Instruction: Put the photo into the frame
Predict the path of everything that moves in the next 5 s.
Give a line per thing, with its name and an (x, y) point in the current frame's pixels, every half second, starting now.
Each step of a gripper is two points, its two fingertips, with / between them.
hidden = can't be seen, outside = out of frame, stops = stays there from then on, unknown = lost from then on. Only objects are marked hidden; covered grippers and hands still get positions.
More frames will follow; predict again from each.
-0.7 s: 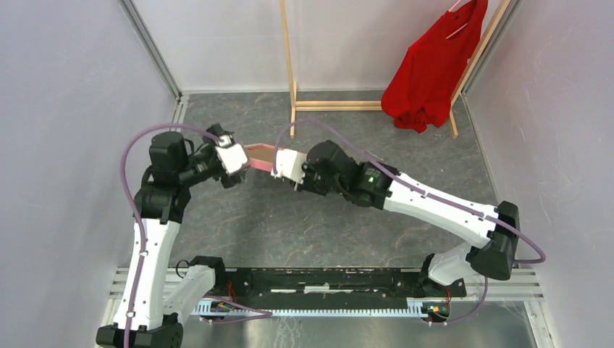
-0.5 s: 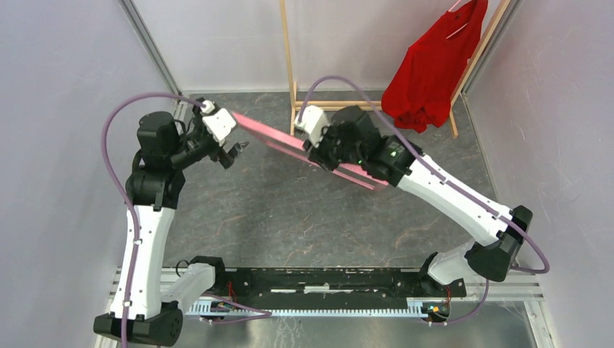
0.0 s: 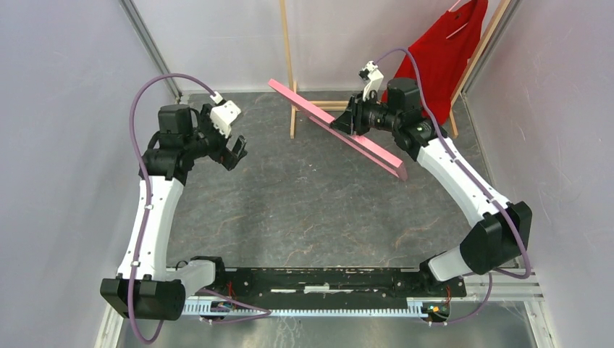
pink picture frame with coastal photo: (338, 131) (327, 159) (324, 174) (331, 174) (340, 176) (344, 184) (346, 192) (348, 194) (344, 189) stops
robot's left gripper: (225, 131)/(246, 151) (232, 146)/(251, 165) (247, 133)/(263, 151) (276, 123)/(291, 142) (265, 125)/(282, 145) (241, 155)/(257, 171) (241, 169)/(256, 186) (240, 168)/(255, 185) (240, 166)/(255, 184) (220, 169)/(240, 177) (220, 170)/(241, 173)
robot's right gripper: (330, 125)/(334, 123) (319, 137)/(323, 136) (316, 150)/(319, 150) (324, 144)/(332, 140) (345, 139)/(350, 136) (376, 169)/(382, 169) (386, 194)/(392, 196) (393, 195)/(398, 199) (377, 186)/(396, 195) (423, 181)/(449, 192) (428, 172)/(456, 180)

